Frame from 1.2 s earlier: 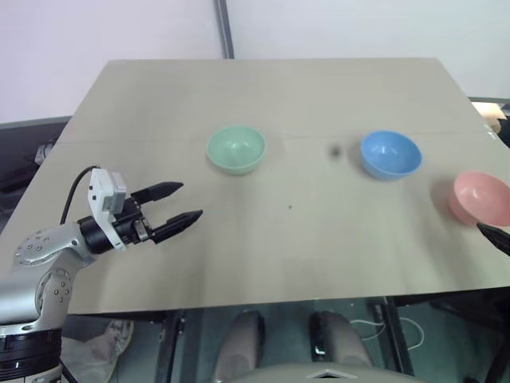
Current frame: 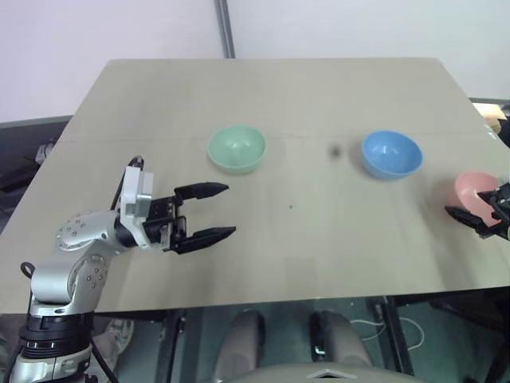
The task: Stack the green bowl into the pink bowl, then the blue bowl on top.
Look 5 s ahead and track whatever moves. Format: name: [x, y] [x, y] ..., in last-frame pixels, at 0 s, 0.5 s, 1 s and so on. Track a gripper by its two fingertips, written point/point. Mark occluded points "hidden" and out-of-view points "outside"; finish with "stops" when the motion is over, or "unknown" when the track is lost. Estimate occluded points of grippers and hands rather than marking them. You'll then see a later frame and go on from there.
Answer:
pink bowl: [482, 199] [460, 199] [351, 204] [304, 199] [304, 199] [304, 199] [303, 199] [300, 197] [297, 195] [300, 192] [300, 191]
green bowl: [237, 149] [237, 149] [237, 149] [237, 149] [234, 145] [231, 141] [240, 147] [268, 171] [296, 195] [302, 191] [303, 190]
blue bowl: [390, 154] [390, 154] [390, 154] [390, 154] [390, 154] [390, 154] [389, 153] [385, 151] [381, 149] [393, 148] [363, 146]
left gripper: [229, 187]/[237, 228] [226, 190]/[236, 229] [208, 197]/[222, 229] [206, 188]/[224, 218] [214, 172]/[223, 195] [222, 156]/[223, 172] [232, 144]/[231, 161] [251, 132]/[255, 162] [270, 120]/[280, 163] [240, 160]/[253, 197] [232, 171]/[246, 207]
right gripper: [445, 207]/[477, 193] [431, 212]/[443, 207] [331, 233]/[339, 226] [294, 232]/[297, 215] [319, 213]/[329, 193] [343, 194]/[361, 171] [361, 184]/[382, 162] [378, 182]/[400, 162] [395, 180]/[418, 162] [385, 173]/[397, 163] [352, 181]/[362, 172]

